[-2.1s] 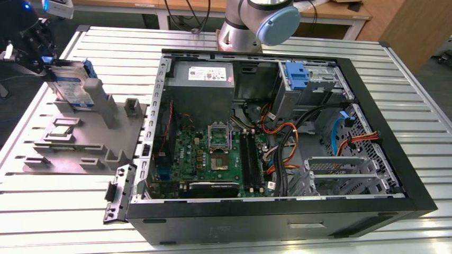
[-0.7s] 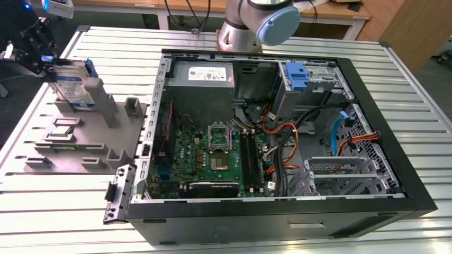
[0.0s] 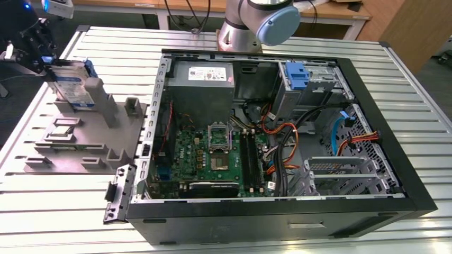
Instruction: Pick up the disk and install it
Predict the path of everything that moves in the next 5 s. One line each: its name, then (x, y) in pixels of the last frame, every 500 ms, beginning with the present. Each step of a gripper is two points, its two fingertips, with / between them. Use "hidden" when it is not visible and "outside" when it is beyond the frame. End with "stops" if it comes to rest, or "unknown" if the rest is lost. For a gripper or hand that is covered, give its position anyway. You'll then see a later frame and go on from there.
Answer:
gripper: (57, 73)/(51, 83) (57, 74)/(52, 82) (57, 74)/(52, 82) (56, 73)/(51, 81) (55, 71)/(50, 80) (55, 71)/(50, 79) (54, 69)/(49, 78) (53, 68)/(48, 77) stops

